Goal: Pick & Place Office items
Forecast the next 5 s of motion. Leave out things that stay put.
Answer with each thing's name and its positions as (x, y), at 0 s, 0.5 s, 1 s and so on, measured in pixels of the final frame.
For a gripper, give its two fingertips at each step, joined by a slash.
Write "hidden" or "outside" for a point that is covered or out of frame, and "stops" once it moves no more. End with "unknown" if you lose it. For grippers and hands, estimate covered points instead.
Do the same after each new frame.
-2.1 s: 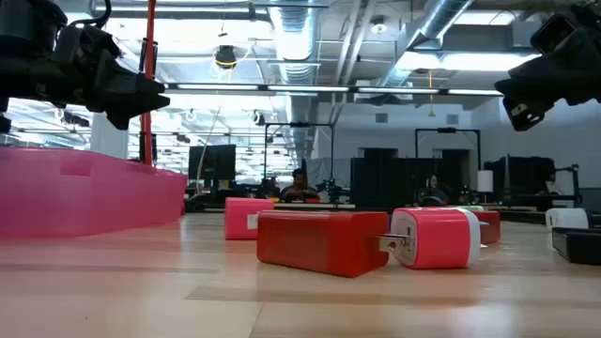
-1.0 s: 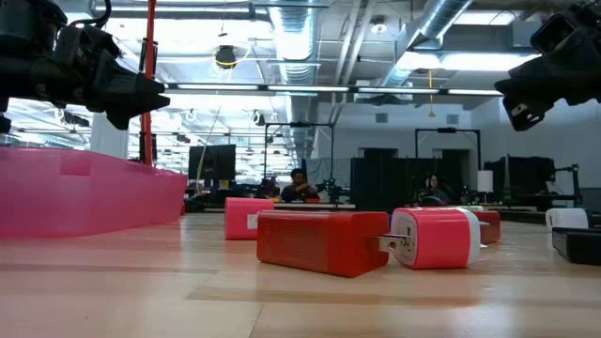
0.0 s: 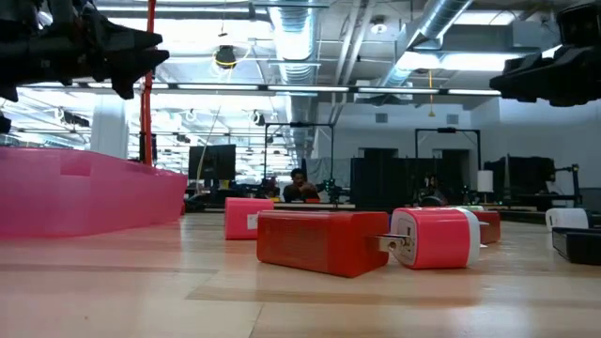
robot's left gripper: (170, 55)/(164, 41) (168, 49)/(159, 28) (167, 74)/(158, 54) (188, 65)/(180, 46) outside outside outside outside outside stops
robot's right gripper: (504, 84)/(491, 84) (502, 59)/(489, 64) outside/(490, 13) outside outside (531, 90)/(521, 91) (589, 148)/(571, 148) (578, 183)/(557, 177) (564, 190)/(533, 183) (575, 209)/(546, 205) outside/(571, 219)

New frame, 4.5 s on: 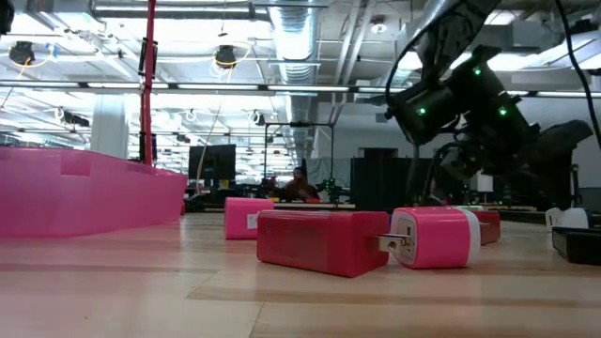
white charger: (567, 225) (567, 225) (567, 225) (558, 215) (486, 147) hidden hidden hidden hidden hidden hidden
robot's right gripper: (573, 208)/(543, 205) outside/(572, 218) (592, 227)/(567, 224) (587, 227)/(572, 226) (459, 113)/(454, 122) outside outside outside outside outside outside

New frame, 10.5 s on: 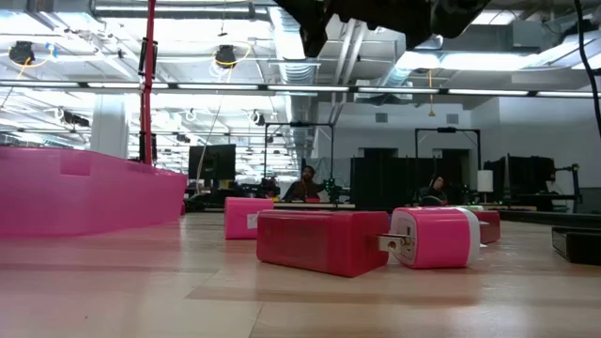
white charger: hidden (225, 41) (141, 125) hidden hidden hidden hidden hidden hidden hidden hidden
robot's left gripper: outside (228, 36)/(231, 44) (143, 123)/(142, 125) (138, 153)/(140, 151) (147, 183)/(152, 180) (152, 182)/(159, 179) (197, 113)/(192, 97) (237, 99)/(224, 84) (263, 152)/(258, 146) (253, 201)/(250, 201) (258, 213)/(260, 215)
robot's right gripper: outside outside outside/(324, 6) outside/(363, 26) outside/(383, 1) outside outside/(391, 1) outside/(392, 0) outside outside outside

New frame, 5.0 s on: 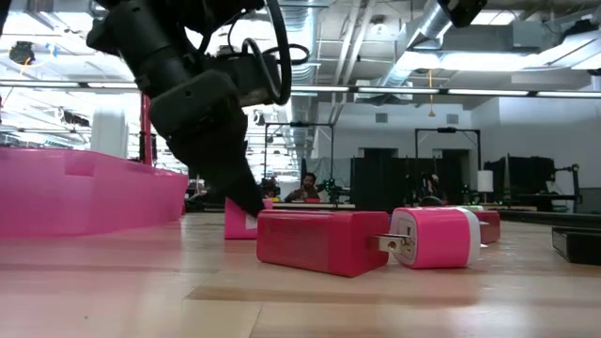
pink block with white label: (249, 219) (268, 194) (219, 140) hidden hidden hidden hidden hidden hidden hidden hidden
robot's left gripper: (258, 213)/(260, 215) (259, 215)/(259, 215) (241, 110)/(244, 110) (139, 167)/(148, 168) (138, 184)/(150, 184) (146, 180)/(163, 181) (226, 103)/(222, 81) (295, 141)/(278, 136) (327, 146)/(287, 125) (348, 201)/(316, 201) (339, 235)/(309, 245)

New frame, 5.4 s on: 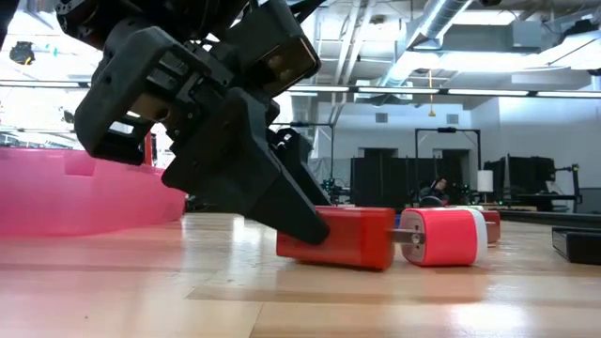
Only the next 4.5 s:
large red charger: (338, 237) (299, 161) (191, 123) hidden hidden hidden hidden hidden hidden hidden
pink and white charger: (443, 237) (458, 235) stops
robot's left gripper: (339, 229)/(321, 232) (303, 161)/(300, 167) (163, 122)/(158, 126) (119, 160)/(130, 166) (115, 174)/(132, 175) (119, 170)/(140, 173) (212, 47)/(182, 9) (237, 43)/(219, 22) (276, 77)/(259, 65) (261, 36)/(237, 14)
robot's right gripper: outside outside outside outside outside outside outside outside/(512, 52) (577, 120)/(528, 162) (548, 222)/(520, 240)

